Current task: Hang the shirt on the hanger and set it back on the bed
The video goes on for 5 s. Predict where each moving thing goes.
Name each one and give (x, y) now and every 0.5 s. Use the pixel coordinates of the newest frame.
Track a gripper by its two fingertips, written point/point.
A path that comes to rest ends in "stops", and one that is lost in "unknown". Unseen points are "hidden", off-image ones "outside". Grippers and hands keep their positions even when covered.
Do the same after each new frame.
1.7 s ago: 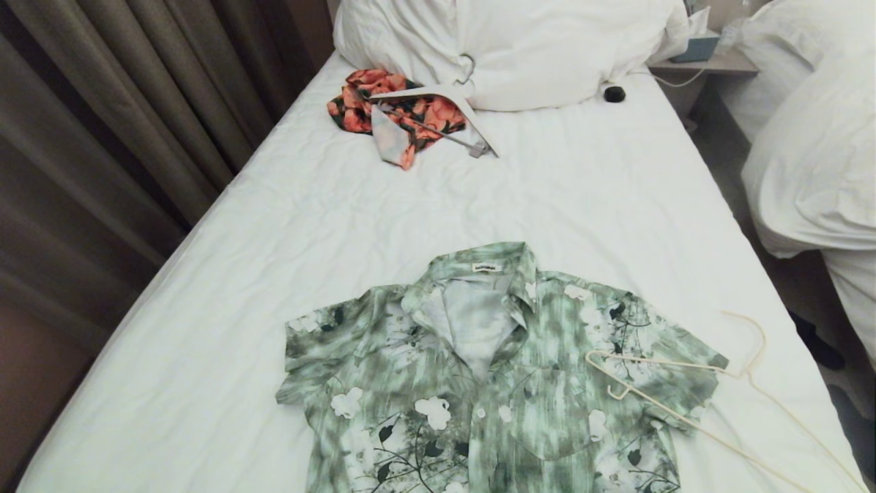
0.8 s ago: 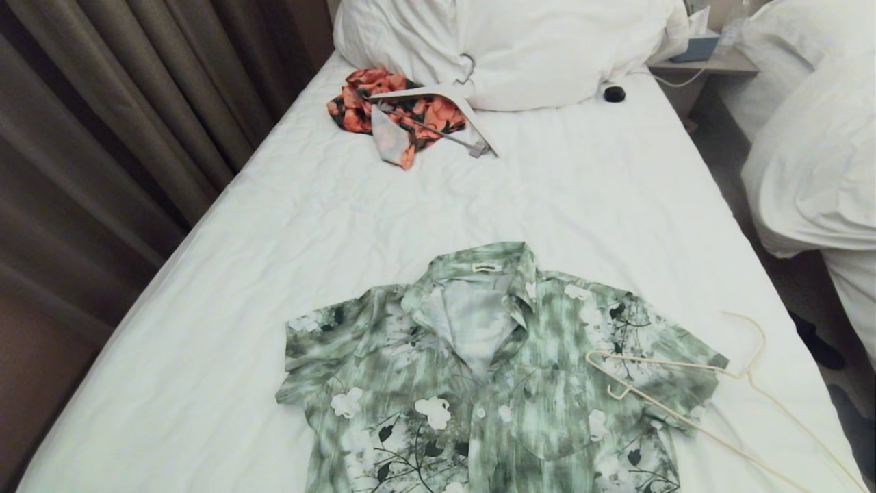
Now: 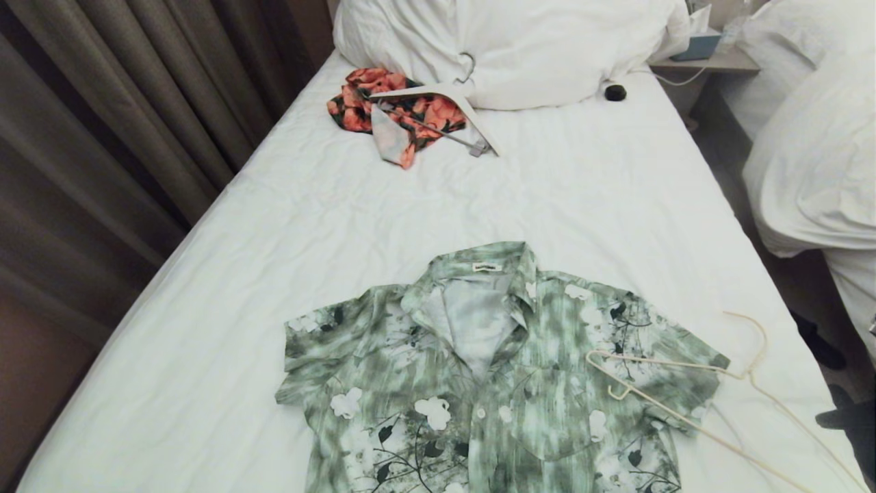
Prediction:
thin beige hanger: (734, 407) (734, 407) (734, 407) (734, 407) (731, 407) (716, 405) (712, 399) (725, 381) (725, 347) (710, 310) (703, 294)
robot's right gripper: (812, 416)/(813, 416) (808, 433)/(808, 433) (796, 417)/(810, 426) (764, 397)/(775, 415) (751, 419)/(756, 429) (733, 421)/(736, 427) (742, 416)/(742, 416) (761, 390)/(761, 390) (750, 356)/(750, 355) (749, 330)/(749, 328) (740, 314)/(739, 311)

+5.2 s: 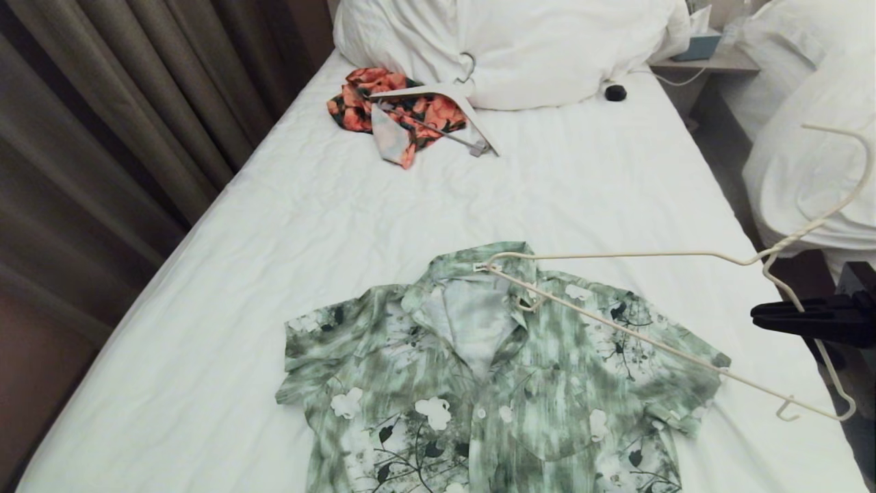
thin beige hanger: (701, 289) (705, 277) (690, 274) (675, 275) (669, 276) (666, 277) (663, 278) (660, 280) (649, 284) (626, 290) (613, 294)
robot's left gripper: outside (132, 473)/(133, 474) (296, 389)/(297, 389) (398, 337)/(399, 337) (398, 324)/(427, 326) (381, 336)/(425, 340) (393, 322)/(442, 326) (397, 308)/(443, 309) (419, 306)/(422, 306) (422, 287)/(424, 287) (431, 241)/(433, 241)
robot's right gripper: (746, 313)/(745, 310) (754, 302)/(753, 299) (732, 297)/(731, 294) (715, 294)/(715, 291) (707, 293)/(706, 291) (703, 293)/(703, 291) (701, 295)/(701, 293) (699, 296)/(699, 294) (686, 301)/(685, 299) (662, 306)/(662, 304) (646, 313)/(645, 311)

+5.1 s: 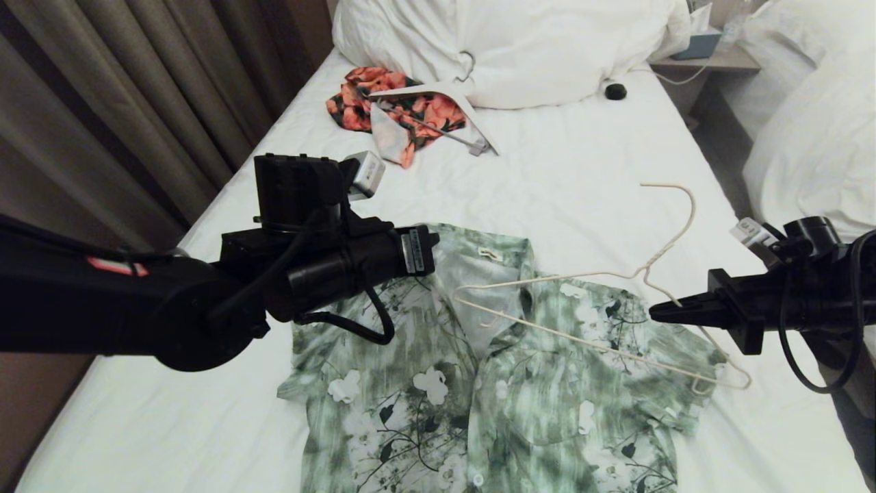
green floral shirt: (497, 367) (514, 366) (526, 369) (538, 375) stops
thin beige hanger: (612, 294) (589, 290) (581, 290) (579, 290) (578, 292) (575, 297) (573, 302) stops
robot's left gripper: (432, 238)/(435, 238) (480, 208)/(483, 208) (528, 214)/(531, 214) (615, 238)/(619, 239) (668, 294)/(673, 296) (644, 306)/(696, 328) (619, 331)/(708, 380) (586, 350)/(686, 414) (535, 381)/(571, 407) (459, 345)/(460, 346) (467, 324)/(468, 325)
robot's right gripper: (645, 312)/(645, 310) (613, 300)/(613, 298) (606, 298)/(606, 296) (601, 300)/(600, 297) (592, 304)/(591, 301) stops

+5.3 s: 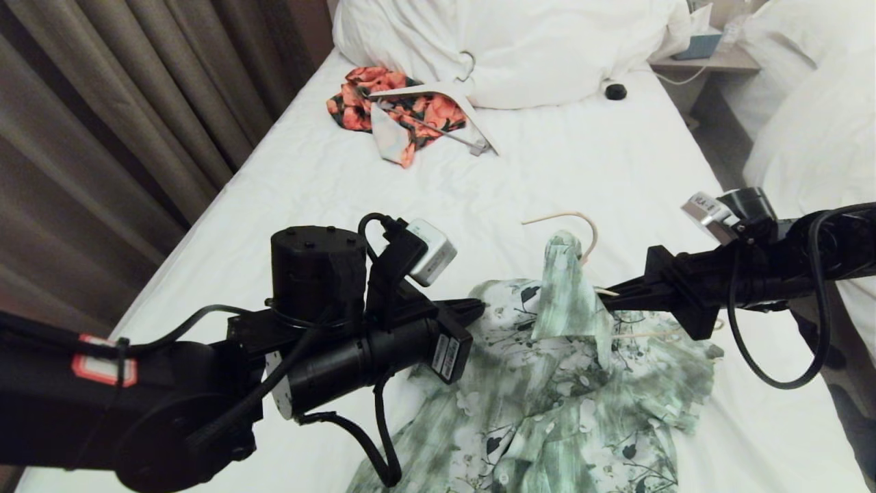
green floral shirt: (541, 375) (537, 379) (534, 382) (531, 385) (531, 385) (531, 385) (529, 385) (528, 384) (526, 382) (523, 376) (519, 370)
thin beige hanger: (565, 304) (557, 313) (549, 322) (542, 329) (539, 329) (535, 329) (528, 328) (519, 327) (510, 321) (496, 304) (482, 287)
robot's left gripper: (479, 306)/(480, 307) (403, 296)/(404, 296) (353, 319)/(354, 320) (366, 321)/(383, 338) (403, 295)/(448, 343) (450, 310)/(500, 372) (476, 312)/(523, 367) (496, 341)/(501, 346) (492, 335)/(497, 341) (490, 331)/(493, 335) (470, 307)/(473, 311)
robot's right gripper: (591, 301)/(590, 298) (572, 316)/(571, 314) (563, 325)/(561, 322) (567, 324)/(565, 320) (564, 326)/(562, 323) (560, 323)/(558, 320) (557, 321)/(555, 318) (559, 316)/(557, 314) (556, 305)/(555, 303) (563, 318)/(543, 284) (619, 281)/(585, 248)

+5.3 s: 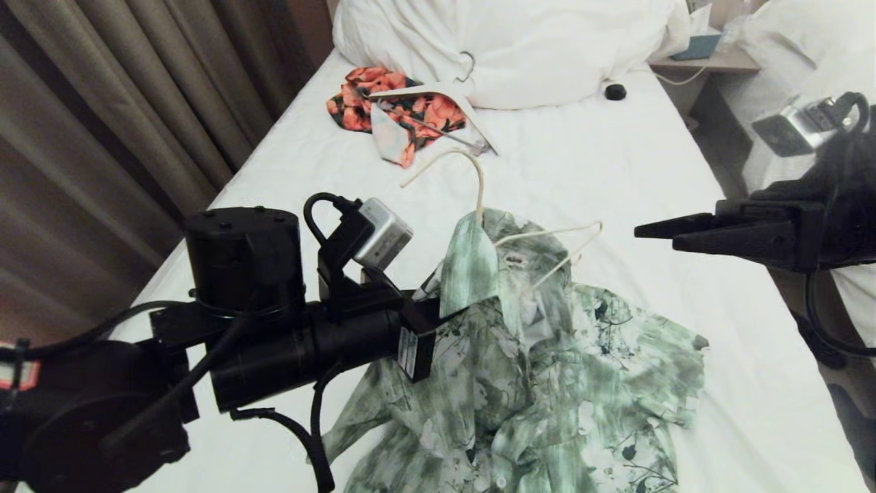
green floral shirt: (517, 367) (494, 347) (474, 329) (467, 324) (464, 322) (462, 321) (462, 321) (465, 330) (465, 343) (461, 354) (462, 356)
thin beige hanger: (475, 278) (452, 235) (436, 198) (431, 184) (429, 183) (426, 181) (426, 180) (426, 207) (423, 250) (414, 284) (419, 298)
robot's left gripper: (464, 295)/(467, 298) (441, 263)/(445, 265) (430, 225)/(434, 227) (429, 213)/(433, 216) (427, 214)/(431, 216) (425, 206)/(429, 209) (425, 210)/(428, 212) (418, 231)/(422, 233) (414, 262)/(418, 264) (405, 296)/(408, 298) (404, 318)/(407, 320)
robot's right gripper: (665, 240)/(627, 227) (645, 237)/(640, 236) (590, 242)/(591, 242) (541, 278)/(552, 278) (501, 289)/(532, 286) (489, 291)/(515, 288) (498, 278)/(499, 278) (521, 253)/(521, 254) (538, 249)/(539, 249) (545, 245)/(545, 245) (547, 237)/(547, 238)

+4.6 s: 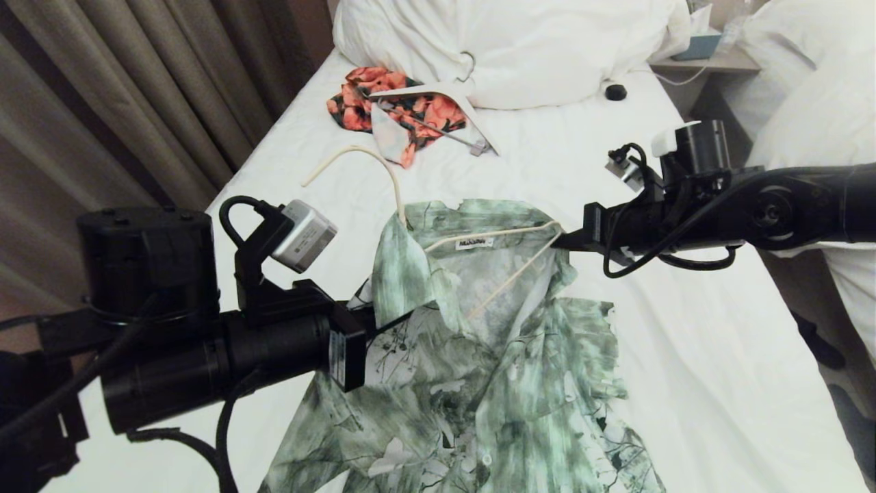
green floral shirt: (460, 356) (462, 356) (477, 350) (497, 343) (526, 330) (536, 292) (533, 260) (525, 248) (533, 249) (547, 255) (562, 262)
thin beige hanger: (412, 290) (421, 298) (441, 283) (469, 266) (503, 239) (512, 183) (510, 136) (505, 111) (518, 112) (547, 125) (580, 140)
robot's left gripper: (404, 306)/(408, 308) (404, 316)/(408, 318) (413, 300)/(416, 303) (461, 286)/(464, 288) (498, 256)/(502, 258) (498, 203)/(503, 205) (493, 164)/(498, 165) (494, 139)/(500, 141) (503, 141)/(509, 142) (554, 168)/(561, 169) (585, 182)/(592, 184)
robot's right gripper: (546, 242)/(546, 243) (547, 235)/(548, 236) (550, 211)/(550, 212) (530, 189)/(531, 189) (547, 188)/(547, 188) (586, 162)/(587, 163) (611, 122)/(618, 141) (672, 56)/(672, 127) outside outside outside

